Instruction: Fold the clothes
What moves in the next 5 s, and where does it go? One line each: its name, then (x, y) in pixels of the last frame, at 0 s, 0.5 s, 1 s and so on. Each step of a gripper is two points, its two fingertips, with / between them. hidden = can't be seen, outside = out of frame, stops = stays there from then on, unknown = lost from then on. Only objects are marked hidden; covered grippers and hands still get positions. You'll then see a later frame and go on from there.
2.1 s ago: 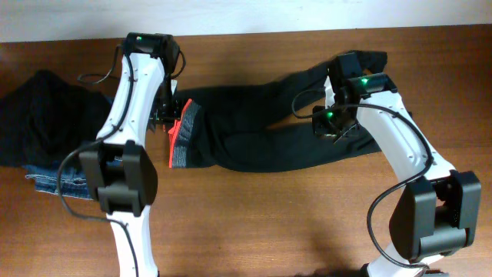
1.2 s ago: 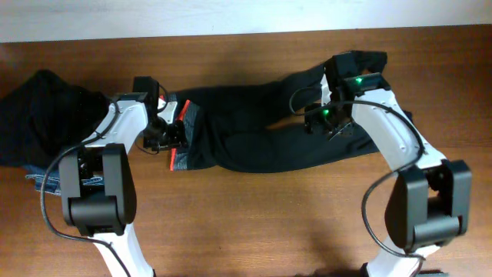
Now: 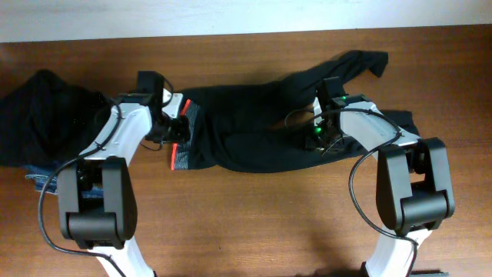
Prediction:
black leggings with red waistband: (278, 123) (278, 123) (278, 124) (277, 125) (274, 128) (271, 130) (269, 131) (268, 134) (265, 133) stops
robot's left gripper: (174, 135)/(189, 136) (169, 138)/(183, 139) (181, 143)/(187, 143) (178, 152)/(178, 152) (172, 177)/(175, 178) (168, 160)/(181, 161) (181, 136)/(184, 137) (182, 183)/(182, 183) (163, 162)/(167, 162) (156, 144)/(165, 144) (159, 136)/(169, 136)
robot's right gripper: (305, 148)/(317, 149) (305, 145)/(315, 146) (305, 145)/(315, 146) (306, 145)/(314, 145) (306, 145)/(314, 145) (306, 145)/(314, 145) (306, 145)/(314, 146) (306, 145)/(315, 146) (328, 139)/(348, 145) (372, 133)/(394, 146) (417, 136)/(436, 159)

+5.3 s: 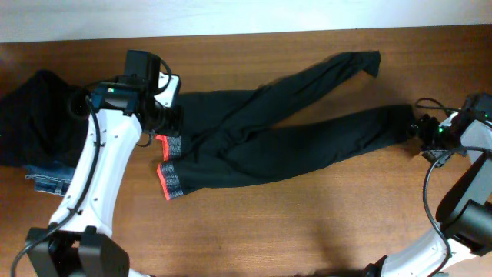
robot's left gripper: (163, 122)/(179, 124) (153, 135)/(175, 136) (164, 173)/(193, 173) (172, 191)/(199, 191) (177, 188)/(203, 184) (189, 188)/(189, 188) (169, 175)/(169, 175) (148, 144)/(148, 144) (150, 137)/(150, 137) (137, 128)/(153, 125) (147, 128)/(166, 126)
robot's right gripper: (405, 132)/(423, 153) (395, 124)/(407, 137) (399, 135)/(399, 135) (407, 126)/(407, 126) (397, 116)/(397, 116) (393, 118)/(394, 118) (408, 119)/(408, 119) (395, 82)/(395, 82) (370, 64)/(370, 64) (350, 46)/(365, 55) (345, 72)/(361, 85)

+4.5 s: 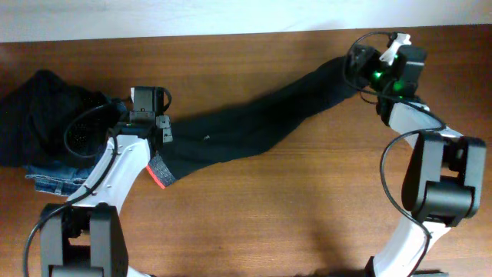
black leggings with red waistband: (260, 125) (260, 123) (260, 123) (260, 123) (260, 124) (282, 127) (304, 129) (304, 129) (304, 129) (304, 129) (340, 121)
robot's left gripper: (137, 128)/(153, 125) (147, 128)/(166, 126) (170, 139)/(188, 140) (175, 133)/(195, 134) (176, 133)/(196, 135) (176, 136)/(196, 137) (174, 135)/(198, 136) (174, 135)/(198, 137) (174, 135)/(198, 137) (174, 138)/(197, 140) (164, 103)/(191, 105)
robot's right gripper: (350, 46)/(365, 55) (345, 72)/(361, 85) (364, 54)/(388, 65) (360, 54)/(362, 55) (337, 69)/(337, 69) (372, 94)/(372, 94) (397, 77)/(419, 91) (457, 104)/(480, 129) (425, 112)/(444, 132) (412, 118)/(412, 118) (450, 74)/(450, 74)

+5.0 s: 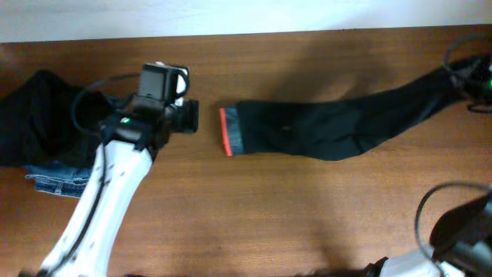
black leggings with red waistband: (340, 121) (313, 125) (301, 129) (300, 129) (300, 129) (295, 129) (312, 121) (279, 125) (271, 131) (267, 129) (268, 129)
robot's left gripper: (164, 103)/(191, 105) (126, 88)/(161, 89) (117, 93)/(154, 93) (172, 96)/(198, 100) (218, 106)/(238, 112) (225, 114)/(245, 120) (219, 118)/(239, 124) (200, 117)/(221, 122) (191, 115)/(210, 119) (171, 112)/(190, 113) (171, 112)/(190, 113)
robot's right gripper: (450, 74)/(450, 74) (312, 84)/(312, 83) (258, 118)/(278, 112) (338, 95)/(370, 104) (345, 123)/(367, 135) (341, 128)/(342, 129) (359, 102)/(359, 102) (277, 112)/(282, 112) (261, 127)/(262, 127) (239, 130)/(259, 127) (236, 124)/(264, 118)

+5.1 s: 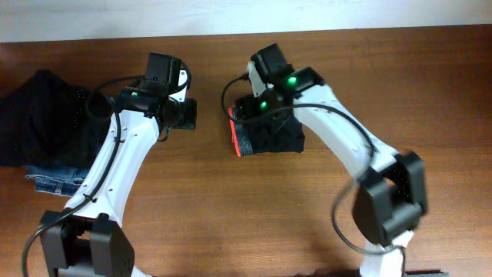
black leggings with red waistband: (268, 129) (268, 129) (255, 133) (258, 132) (258, 132) (258, 132) (258, 132) (258, 132) (258, 132) (261, 132) (265, 133)
robot's left gripper: (172, 112)/(191, 113) (172, 112)/(192, 113) (173, 112)/(193, 113) (172, 112)/(197, 113) (171, 112)/(200, 114) (184, 110)/(195, 111) (203, 127)/(231, 121) (214, 125)/(238, 111) (222, 130)/(244, 114) (250, 139)/(261, 130) (253, 137)/(255, 136)
robot's right gripper: (240, 115)/(261, 110) (278, 105)/(278, 105) (243, 134)/(246, 134) (256, 110)/(282, 112) (288, 115)/(312, 124) (286, 127)/(293, 129) (277, 122)/(293, 123) (270, 124)/(281, 123) (264, 128)/(274, 127) (264, 129)/(273, 128) (267, 130)/(278, 129)

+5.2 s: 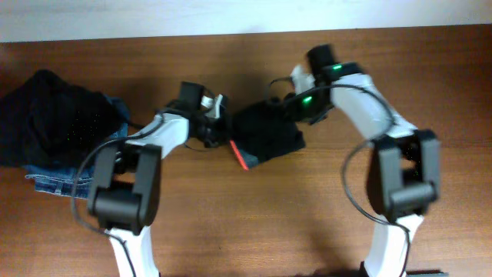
black leggings with red waistband: (266, 133) (197, 79) (42, 85) (36, 94) (38, 104) (35, 98) (31, 98) stops
robot's left gripper: (242, 131)/(244, 130) (174, 82)/(178, 81) (13, 98)/(16, 95) (28, 122)/(29, 118) (28, 142)/(31, 128) (9, 145)/(22, 110) outside (52, 75)/(52, 75) (67, 85)/(67, 85) (22, 66)/(48, 55) (132, 73)/(161, 79)
robot's right gripper: (283, 115)/(297, 116) (309, 92)/(324, 94) (298, 97)/(313, 97) (296, 105)/(310, 104) (296, 106)/(311, 106) (296, 106)/(311, 106) (295, 105)/(311, 105) (296, 109)/(311, 109) (296, 107)/(311, 107) (296, 108)/(311, 108) (302, 94)/(324, 89)

